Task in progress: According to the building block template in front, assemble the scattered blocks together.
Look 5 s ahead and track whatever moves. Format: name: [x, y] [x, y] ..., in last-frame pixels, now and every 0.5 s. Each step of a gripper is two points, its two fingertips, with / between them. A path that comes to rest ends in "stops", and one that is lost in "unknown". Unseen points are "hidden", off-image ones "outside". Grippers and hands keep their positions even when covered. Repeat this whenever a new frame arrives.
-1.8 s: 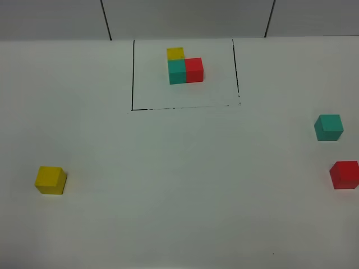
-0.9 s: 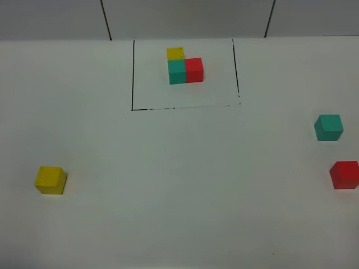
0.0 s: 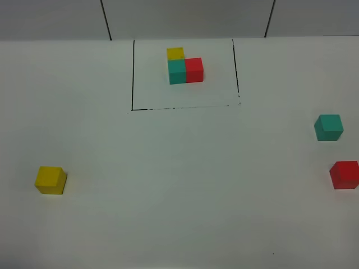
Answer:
yellow cube: [51, 180] [51, 180] [51, 180] [51, 180] [51, 180] [51, 180] [51, 180] [51, 180] [51, 180] [48, 178] [60, 164]
left gripper: outside outside [5, 217]/[0, 219] [14, 197]/[0, 198] [37, 189]/[0, 188] [55, 180]/[7, 181] [64, 181]/[15, 182] [68, 184]/[21, 185] [67, 184]/[28, 184] [60, 180]/[30, 178] [71, 167]/[45, 160]

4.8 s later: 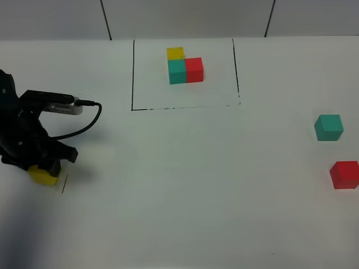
yellow cube: [45, 171] [92, 147] [139, 122] [167, 117] [190, 121] [192, 126] [194, 131] stops
left gripper: [57, 174]/[28, 168] [101, 152]/[81, 142] [145, 130]/[134, 116] [172, 126]/[163, 112] [193, 132]/[187, 114] [195, 137]/[190, 119] [197, 143]/[192, 123] [195, 143]/[193, 123] [194, 145]/[194, 119] [180, 129]/[174, 101] [156, 99]/[143, 75]

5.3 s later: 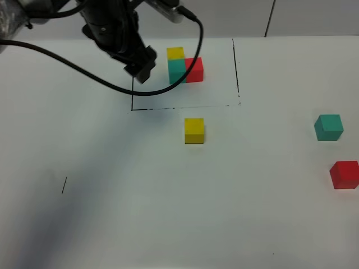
left gripper: [141, 80]/[122, 59] [74, 102]/[61, 85] [7, 124]/[0, 112] outside outside outside outside outside outside outside outside

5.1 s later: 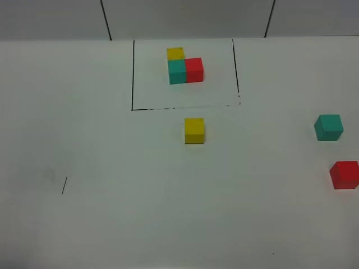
teal cube: [329, 128] [329, 128] [329, 128] [329, 128] [329, 128] [329, 128] [329, 128] [329, 128] [325, 122] [286, 136] [235, 157]
right gripper: outside [345, 185]/[358, 182] [329, 124]/[358, 123] [310, 123]/[358, 120] [311, 124]/[358, 121] [308, 132]/[353, 126] [311, 137]/[353, 132] [317, 138]/[348, 134] [315, 133]/[341, 130] [275, 148]/[302, 145] [225, 170]/[251, 167]

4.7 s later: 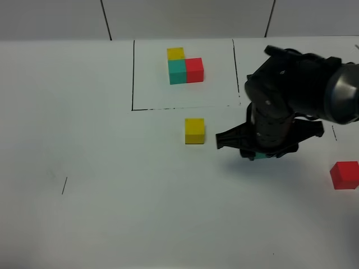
teal cube: [261, 145] [214, 167] [196, 160] [196, 156] [196, 152] [195, 149] [196, 147] [197, 146] [197, 146] [195, 146] [190, 146]
right gripper: [251, 157]/[279, 154] [204, 180]/[229, 178] [185, 171]/[210, 170] [184, 168]/[209, 166] [183, 164]/[208, 163] [183, 160]/[208, 160] [184, 159]/[208, 159] [185, 157]/[209, 157] [181, 157]/[209, 157] [166, 154]/[209, 156] [164, 150]/[211, 148]

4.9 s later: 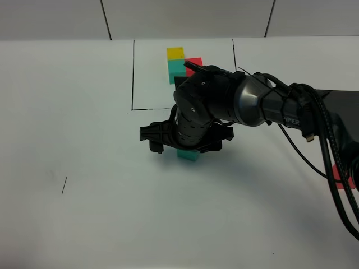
red cube: [346, 175] [346, 175] [346, 175] [346, 175] [346, 175] [346, 175] [346, 175] [333, 174] [300, 172] [252, 160] [227, 156]
right gripper: [159, 151]/[205, 150] [178, 147]/[227, 139] [235, 151]/[284, 142] [315, 160]/[358, 154] [338, 159]/[358, 156] [331, 166]/[358, 163] [330, 175]/[358, 171] [320, 182]/[345, 174] [293, 187]/[307, 167] [250, 179]/[256, 154] [223, 172]/[230, 149]

